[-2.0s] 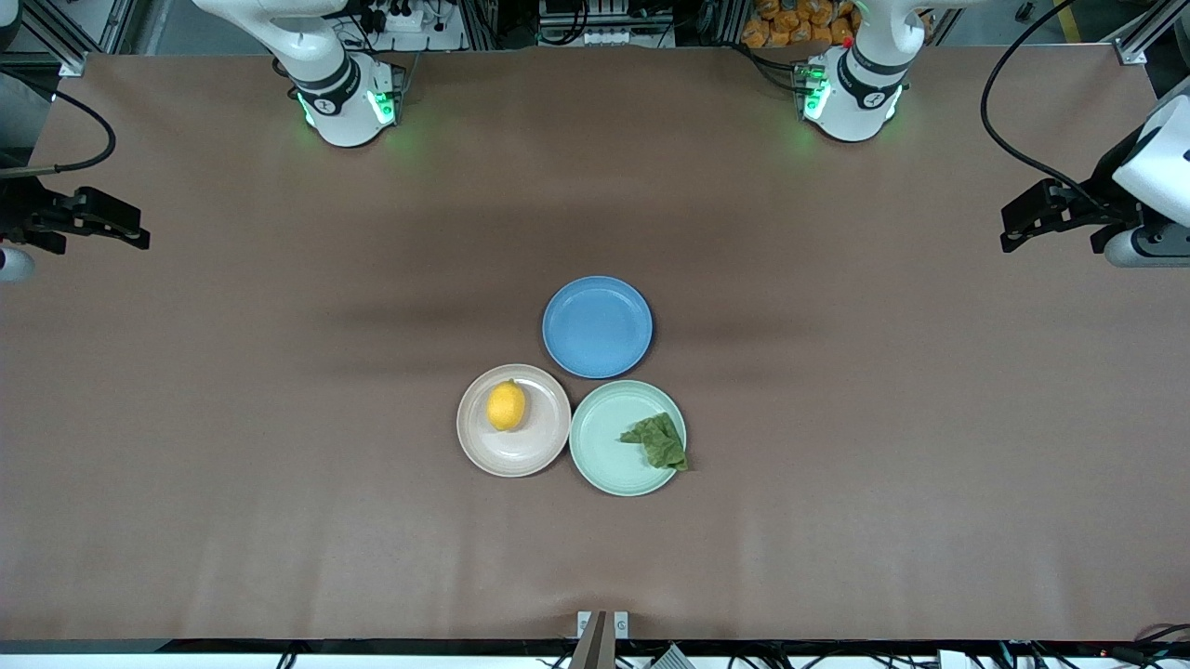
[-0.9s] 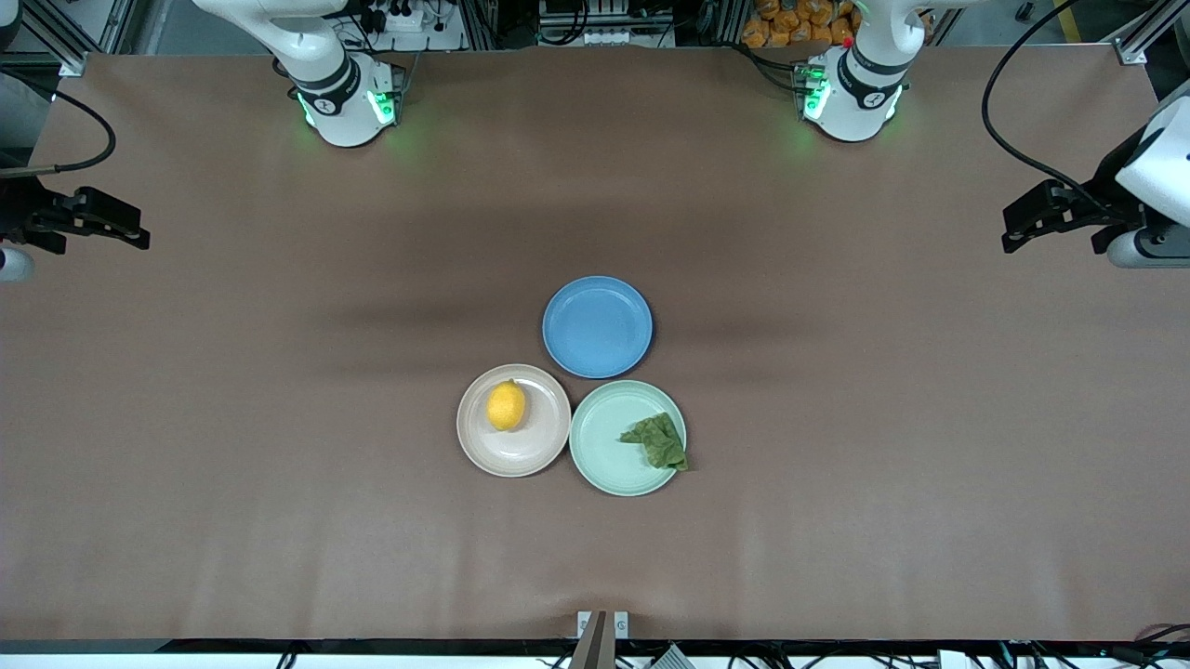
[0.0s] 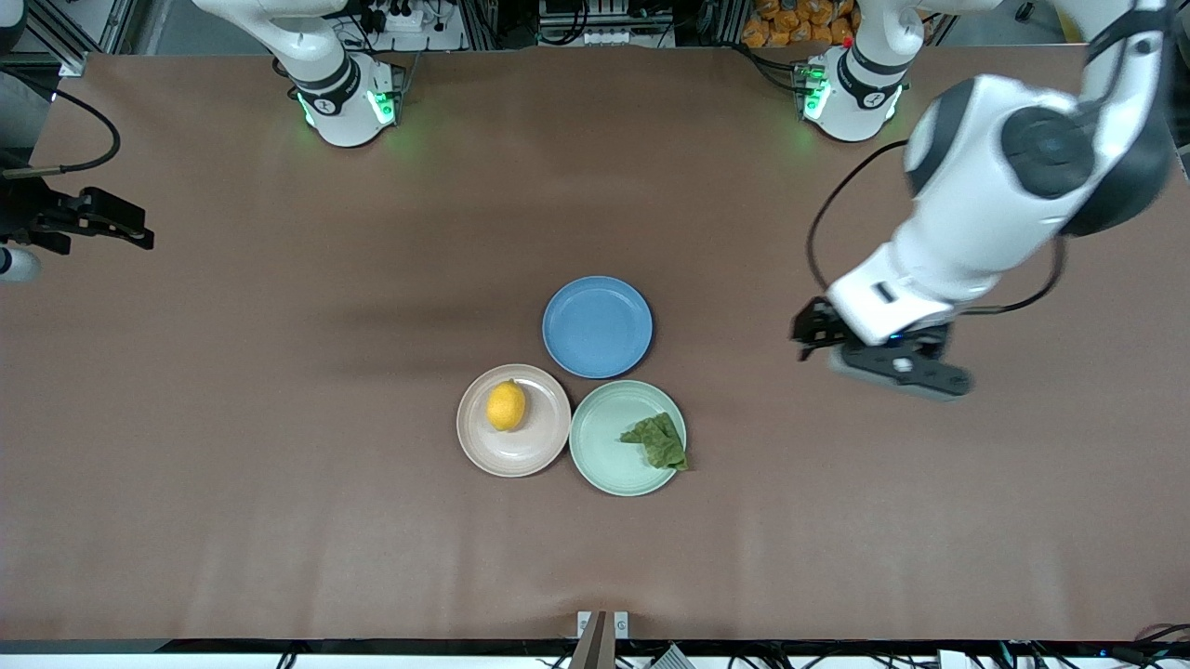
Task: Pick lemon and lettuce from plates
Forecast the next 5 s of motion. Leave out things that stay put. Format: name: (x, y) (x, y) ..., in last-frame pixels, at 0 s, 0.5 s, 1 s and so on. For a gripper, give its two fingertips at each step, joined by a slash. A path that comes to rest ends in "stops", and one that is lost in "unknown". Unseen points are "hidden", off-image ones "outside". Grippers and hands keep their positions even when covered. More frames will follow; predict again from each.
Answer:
robot's left gripper: (802, 357)/(872, 376) (691, 384)/(750, 410) (638, 412)/(687, 439) (634, 415)/(677, 444) (641, 419)/(679, 446) (647, 432)/(684, 457) (656, 443)/(693, 466) (657, 445)/(690, 466) (659, 447)/(685, 464) (666, 455)/(679, 463) (674, 464)/(683, 470)
robot's right gripper: (73, 247)/(149, 241) (116, 245)/(191, 241) (160, 250)/(232, 247) (287, 285)/(354, 290) (362, 333)/(422, 341) (426, 360)/(481, 370) (459, 379)/(510, 390) (470, 392)/(519, 402) (484, 392)/(531, 402) stops

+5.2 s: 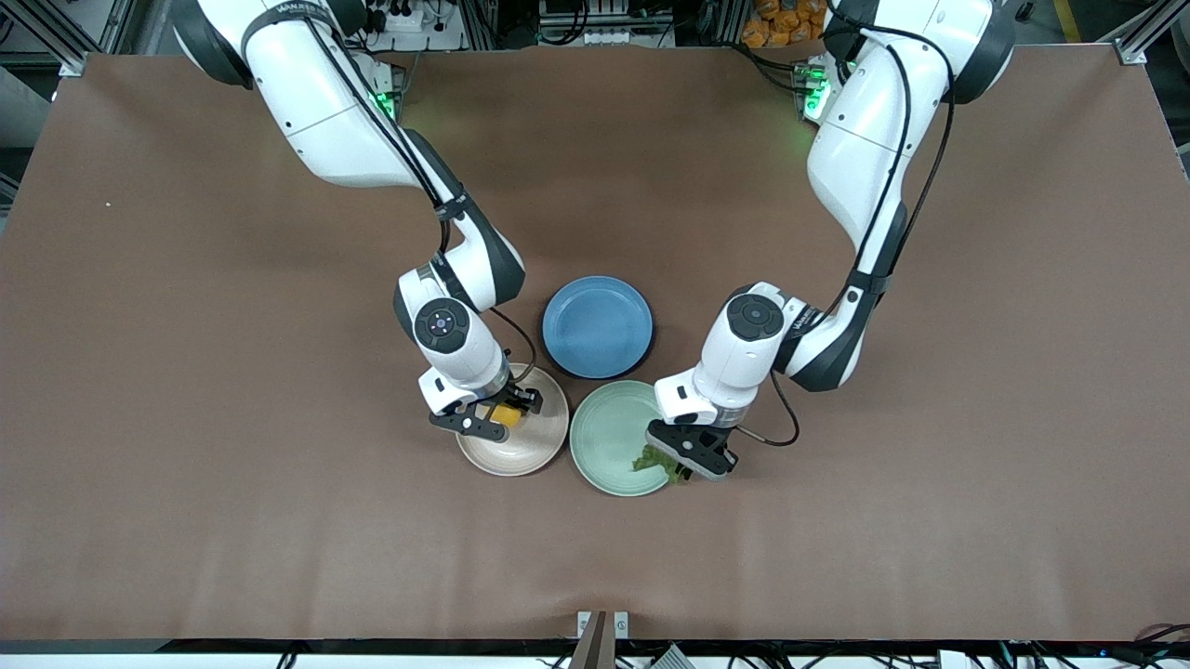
yellow lemon: (506, 411) (498, 414) (470, 421) (412, 423) (343, 418) (288, 410) (259, 397) (261, 383) (265, 380) stops
green lettuce leaf: (662, 455) (694, 463) (771, 462) (830, 447) (854, 425) (873, 414) (882, 424) stops
robot's left gripper: (679, 469)/(687, 474) (694, 475)/(696, 476) (764, 476)/(766, 477) (868, 453)/(870, 453) (880, 424)/(882, 424) (869, 423)/(880, 424) (866, 437)/(914, 440) (884, 429)/(943, 434) (915, 407)/(980, 412) (949, 358)/(1024, 361) (946, 339)/(1022, 342)
robot's right gripper: (494, 403)/(525, 410) (492, 405)/(521, 413) (468, 408)/(499, 416) (399, 412)/(433, 416) (341, 408)/(376, 409) (270, 402)/(305, 399) (238, 396)/(270, 390) (254, 379)/(285, 374) (257, 376)/(288, 370) (245, 377)/(293, 369) (233, 376)/(282, 368)

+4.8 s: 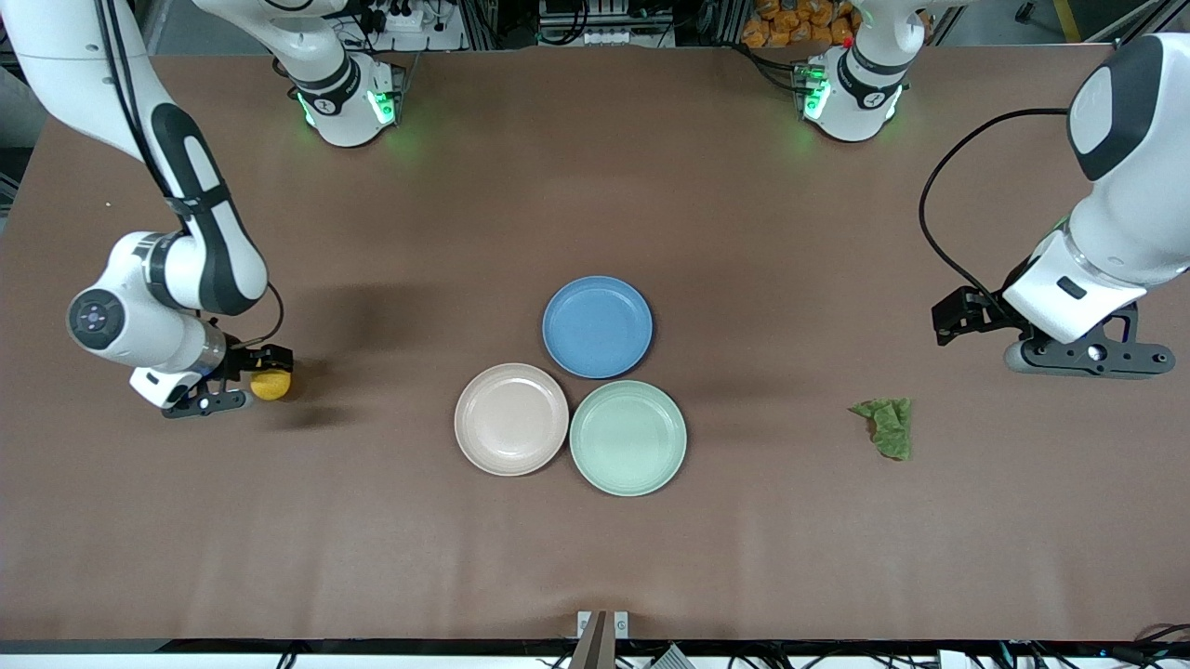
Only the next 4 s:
robot's left gripper: (942, 339)/(1018, 343) (956, 306)/(1036, 309) (963, 276)/(1044, 275) (970, 254)/(1051, 253) stops
robot's right gripper: (239, 375)/(287, 367) (211, 379)/(263, 370) (173, 360)/(229, 357) (132, 320)/(193, 318) (87, 264)/(157, 260) (78, 238)/(151, 231) (86, 242)/(161, 234) (74, 242)/(150, 234) (72, 244)/(147, 238)

